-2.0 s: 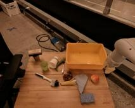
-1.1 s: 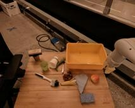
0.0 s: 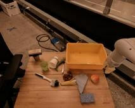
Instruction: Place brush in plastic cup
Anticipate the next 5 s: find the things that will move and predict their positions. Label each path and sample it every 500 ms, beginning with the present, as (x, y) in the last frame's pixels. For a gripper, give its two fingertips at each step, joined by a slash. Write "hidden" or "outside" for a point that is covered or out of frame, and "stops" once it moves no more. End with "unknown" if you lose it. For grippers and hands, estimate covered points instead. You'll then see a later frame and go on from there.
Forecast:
robot's right gripper: (107, 74)/(104, 64) (107, 74)/(104, 64) (97, 72)/(93, 62) (84, 73)/(80, 63) (84, 73)/(80, 62) (75, 75)/(70, 65) (60, 80)/(55, 71) (49, 85)/(44, 76) (49, 84)/(44, 75) (44, 84)/(40, 75) (47, 83)/(43, 74)

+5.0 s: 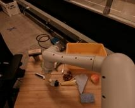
white brush with black bristles: (48, 80) (48, 80) (48, 80) (48, 80) (48, 81) (47, 82) (46, 81) (44, 73) (38, 66) (34, 64) (34, 65)
robot's right gripper: (47, 83)/(43, 74) (47, 82)/(43, 74) (48, 82)/(46, 74) (48, 84)/(47, 76) (47, 84)/(47, 80) (47, 83)/(47, 83) (47, 83)/(47, 82) (45, 74)/(45, 73) (38, 66)/(37, 65) (34, 64)/(33, 64) (34, 66)/(33, 65)

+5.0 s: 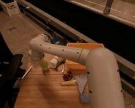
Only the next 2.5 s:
white brush with black bristles: (34, 65) (33, 67) (33, 70) (35, 70) (36, 70) (35, 71)
green plastic cup: (45, 66) (45, 66) (45, 66) (46, 66) (47, 66) (48, 65)
robot's right gripper: (34, 66)/(33, 65) (33, 69)/(33, 68) (32, 71)/(31, 70) (36, 75)/(31, 70) (41, 75)/(30, 66) (42, 72)/(31, 63)

